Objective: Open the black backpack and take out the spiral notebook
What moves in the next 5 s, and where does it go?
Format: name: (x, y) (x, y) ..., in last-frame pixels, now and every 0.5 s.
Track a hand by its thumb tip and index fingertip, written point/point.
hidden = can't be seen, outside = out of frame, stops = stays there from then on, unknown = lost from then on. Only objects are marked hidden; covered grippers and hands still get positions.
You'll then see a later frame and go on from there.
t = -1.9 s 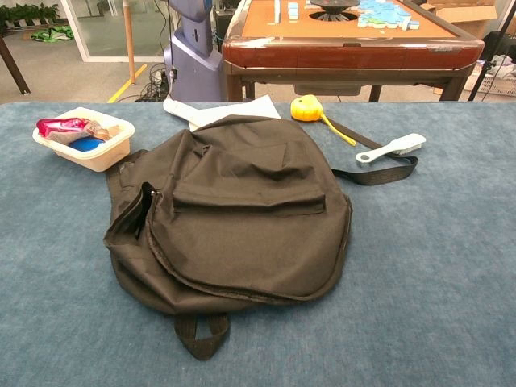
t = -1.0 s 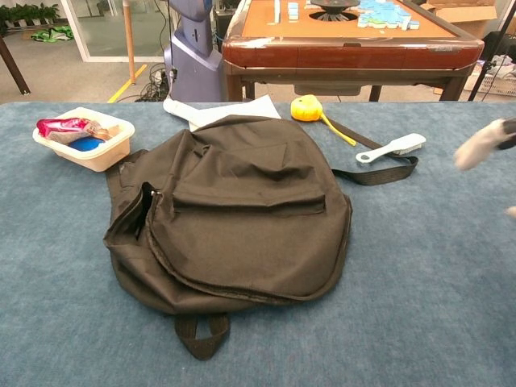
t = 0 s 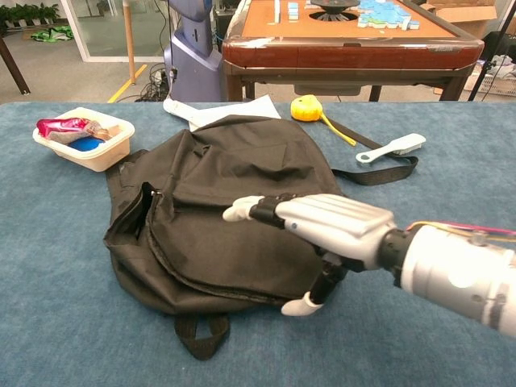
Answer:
black backpack: (230, 218) (230, 218) (231, 214) (233, 215) (233, 215) (231, 216) (231, 211) (232, 200) (233, 192) stops
left robot hand: outside outside outside outside outside outside (38, 169)/(58, 145) (101, 198)/(124, 171) (157, 229)/(196, 196) (177, 244)/(226, 213) (192, 248)/(239, 217)
right robot hand: (283, 310)/(224, 216) (265, 316)/(213, 229) (275, 290)/(227, 201) (294, 286)/(241, 201) (298, 273)/(247, 191) (273, 207)/(271, 171) (272, 144)/(270, 120) (270, 98)/(276, 80) (267, 80)/(279, 63) (271, 76)/(282, 60) (276, 77)/(286, 61)

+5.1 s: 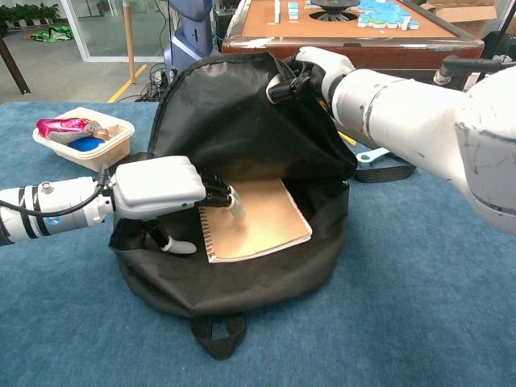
black backpack: (234, 192) (234, 193) (235, 193) (236, 191) (236, 191) (236, 193) (235, 199) (230, 217) stops
brown spiral notebook: (248, 211) (253, 210) (259, 207) (260, 203) (242, 198) (206, 185) (123, 131) (71, 74) (116, 78) (188, 102) (230, 149)
left robot hand: (194, 248)/(241, 217) (210, 246)/(253, 211) (220, 241)/(258, 213) (228, 225)/(254, 214) (215, 188)/(233, 197) (169, 121)/(194, 157) (58, 16)/(105, 71) outside (93, 0)/(121, 4) (151, 21)/(174, 17) (141, 71)/(161, 22)
right robot hand: (277, 77)/(286, 61) (282, 80)/(291, 64) (287, 79)/(296, 63) (293, 75)/(303, 59) (299, 74)/(308, 59) (303, 80)/(311, 65) (304, 101)/(312, 82) (314, 219)/(268, 145) (361, 186)/(305, 86) (397, 142)/(354, 28) (420, 128)/(382, 14)

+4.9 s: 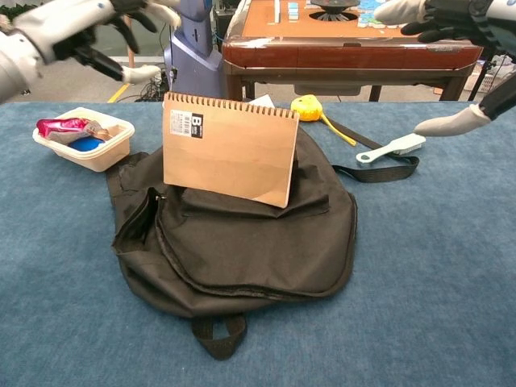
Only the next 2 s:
brown spiral notebook: (230, 149) (230, 149) (230, 149) (219, 176) (202, 216)
left robot hand: (159, 71)/(178, 22) (72, 71)/(92, 22) (152, 90)/(163, 67) (188, 107)/(187, 112) (171, 115)/(159, 138)
right robot hand: (415, 130)/(376, 15) (440, 120)/(406, 8) (447, 118)/(416, 6) (451, 118)/(421, 4) (449, 119)/(420, 5)

